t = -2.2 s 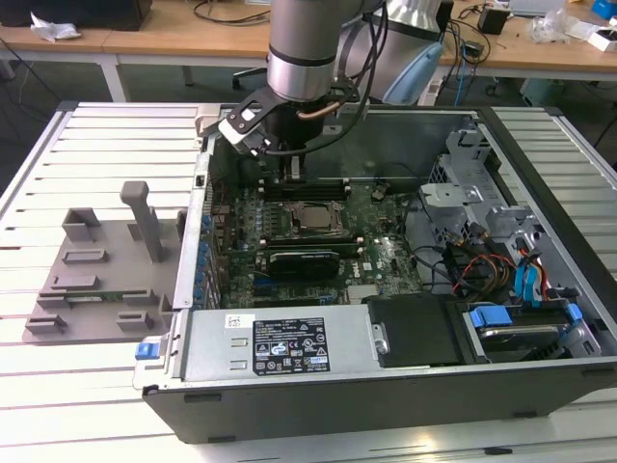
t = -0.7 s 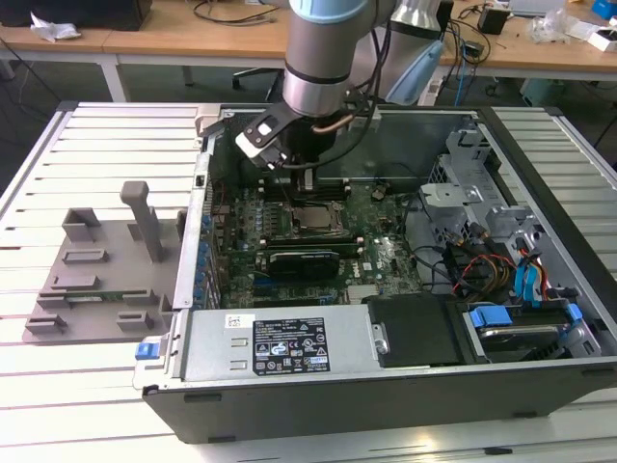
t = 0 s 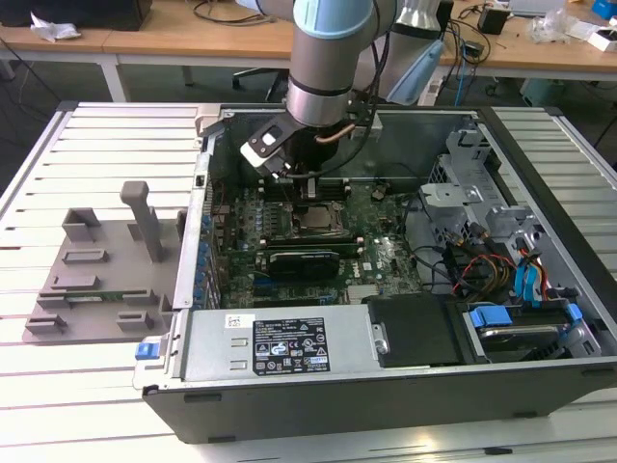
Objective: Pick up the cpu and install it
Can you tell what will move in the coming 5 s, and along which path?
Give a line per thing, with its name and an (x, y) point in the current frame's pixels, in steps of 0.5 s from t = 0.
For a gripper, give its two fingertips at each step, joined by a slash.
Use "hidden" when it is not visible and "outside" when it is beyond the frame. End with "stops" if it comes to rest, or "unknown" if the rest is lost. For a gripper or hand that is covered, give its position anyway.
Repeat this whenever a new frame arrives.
gripper: (299, 213)/(299, 213) (302, 216)/(302, 216) (312, 217)/(312, 216) (315, 213)/(315, 212) (316, 205)/(316, 205) stops

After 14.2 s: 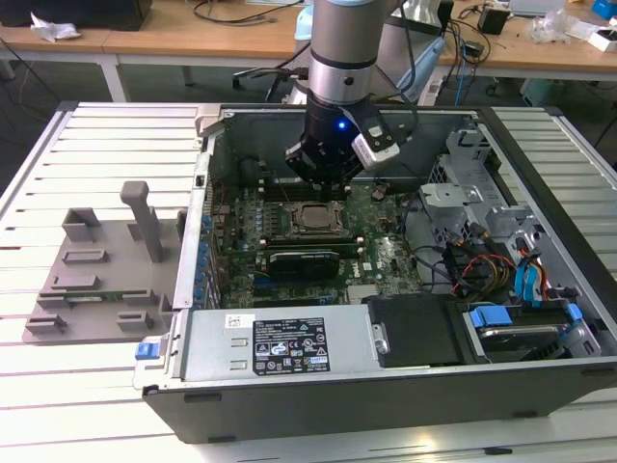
gripper: (323, 201)/(323, 201) (323, 201)/(323, 201) (323, 201)/(323, 201) (324, 201)/(323, 201) (323, 199)/(323, 199) (323, 199)/(323, 199) (323, 200)/(323, 200) (324, 197)/(323, 197) (324, 189)/(324, 190) (312, 190)/(312, 190) (297, 190)/(297, 190)

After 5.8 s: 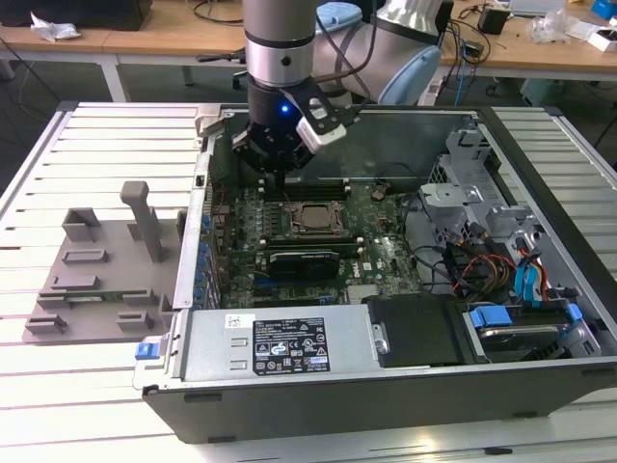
thin metal CPU socket lever: (282, 190) (282, 190) (282, 190) (283, 190) (285, 189) (288, 188) (290, 188) (290, 188) (291, 188) (310, 194) (310, 194)
gripper: (280, 190)/(280, 190) (270, 188)/(270, 188) (266, 182)/(266, 182) (269, 180)/(268, 180) (274, 180)/(273, 180) (281, 179)/(281, 180) (286, 179)/(285, 179) (286, 179)/(286, 179) (287, 180)/(287, 180) (293, 180)/(293, 180) (298, 181)/(297, 181)

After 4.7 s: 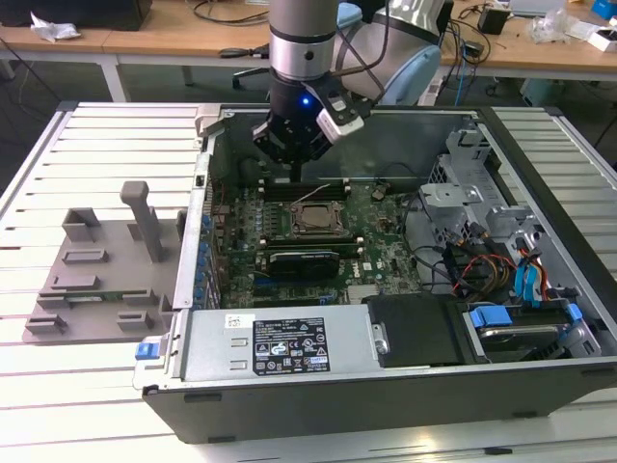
gripper: (295, 181)/(294, 181) (299, 181)/(299, 181) (303, 181)/(303, 181) (306, 182)/(305, 182) (309, 182)/(308, 182) (313, 183)/(312, 183) (314, 184)/(314, 184) (315, 185)/(315, 185) (315, 187)/(315, 187) (306, 188)/(306, 188) (304, 190)/(304, 190)

